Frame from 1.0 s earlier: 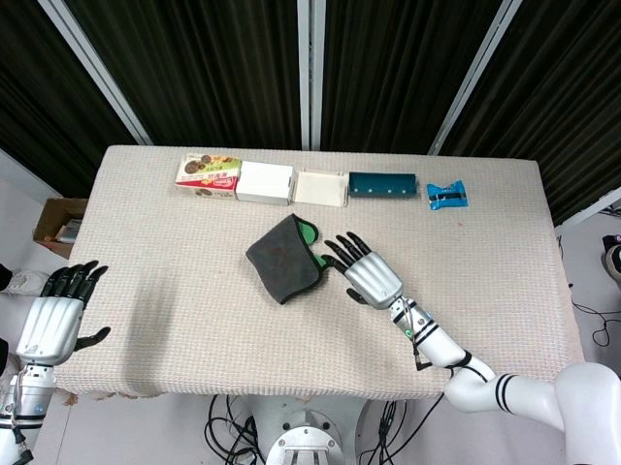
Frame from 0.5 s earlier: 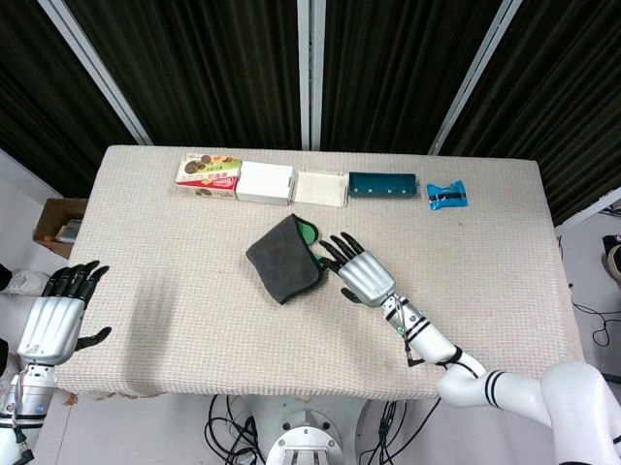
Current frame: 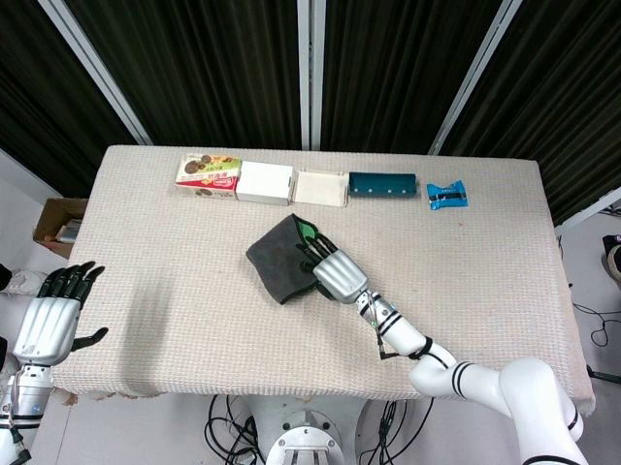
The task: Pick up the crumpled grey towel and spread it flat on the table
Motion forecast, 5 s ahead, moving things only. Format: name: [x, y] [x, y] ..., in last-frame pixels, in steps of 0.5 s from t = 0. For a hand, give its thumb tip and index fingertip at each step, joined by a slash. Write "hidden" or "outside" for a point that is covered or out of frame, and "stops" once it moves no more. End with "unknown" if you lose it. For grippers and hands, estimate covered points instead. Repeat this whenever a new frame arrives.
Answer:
grey and green towel: [286, 258] [286, 258] [286, 254] [289, 248] [297, 229] [296, 217] [283, 224] [273, 224] [271, 230] [271, 236] [270, 243]
left robot hand: [107, 329]/[104, 267] [108, 329]/[105, 267] [140, 325]/[139, 266] [212, 307]/[212, 265] [254, 295]/[252, 259] [264, 287]/[258, 254] [265, 278]/[258, 249] [263, 277]/[255, 249] [254, 273]/[246, 251] [244, 279]/[238, 255] [234, 271]/[229, 255]
right robot hand: [317, 285]/[301, 265] [313, 280]/[306, 267] [304, 254]/[298, 246] [295, 211]/[288, 202] [284, 181]/[277, 169] [267, 175]/[261, 164] [239, 185]/[233, 175] [225, 186]/[219, 177] [231, 183]/[225, 174] [256, 187]/[251, 177] [288, 201]/[284, 190]

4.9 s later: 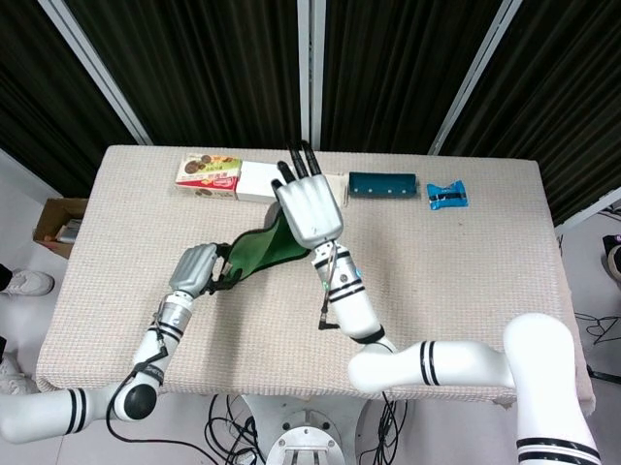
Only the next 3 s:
grey and green towel: [269, 244] [273, 233] [269, 206] [275, 247] [280, 277] [281, 291] [278, 300]
left robot hand: [238, 274]/[231, 258] [218, 249]/[216, 235] [194, 210]/[193, 197] [203, 274]/[205, 261] [211, 321]/[216, 308] [215, 340]/[221, 326] [215, 351]/[224, 331]
right robot hand: [278, 199]/[275, 187] [320, 202]/[317, 192] [336, 185]/[335, 174] [343, 254]/[340, 244] [350, 308]/[345, 299] [354, 336]/[347, 325] [354, 359]/[342, 339]

